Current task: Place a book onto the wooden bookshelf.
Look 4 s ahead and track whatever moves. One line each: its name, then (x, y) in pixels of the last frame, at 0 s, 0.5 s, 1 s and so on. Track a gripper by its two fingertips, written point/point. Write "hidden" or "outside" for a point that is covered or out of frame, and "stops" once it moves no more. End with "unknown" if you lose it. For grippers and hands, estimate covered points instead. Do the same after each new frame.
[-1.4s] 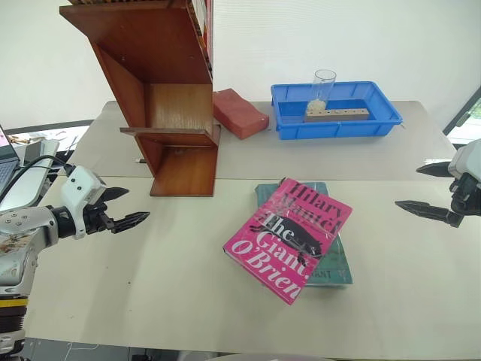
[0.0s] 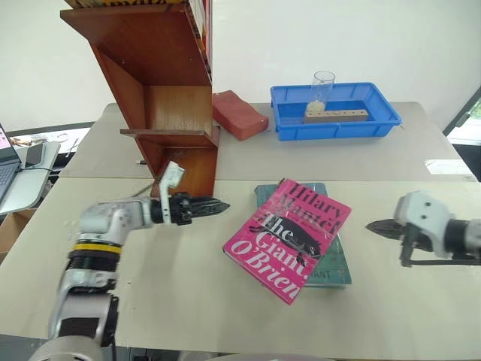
pink paperback book: (289, 233) (286, 233) (274, 231) (291, 160) (253, 116) (198, 116) (172, 120) (167, 120) (165, 120)
left gripper: (230, 205)/(225, 209) (255, 215)/(250, 220) (254, 220)/(252, 224) (266, 166)/(263, 171) (234, 111)/(231, 122) (197, 108)/(196, 121) (173, 118)/(177, 137) (149, 129)/(163, 164) (145, 162)/(159, 200)
right gripper: (365, 226)/(366, 228) (334, 229)/(335, 231) (316, 222)/(316, 224) (364, 204)/(364, 206) (364, 168)/(365, 170) (342, 149)/(342, 152) (335, 144)/(335, 147) (342, 148)/(342, 151) (349, 153)/(349, 155)

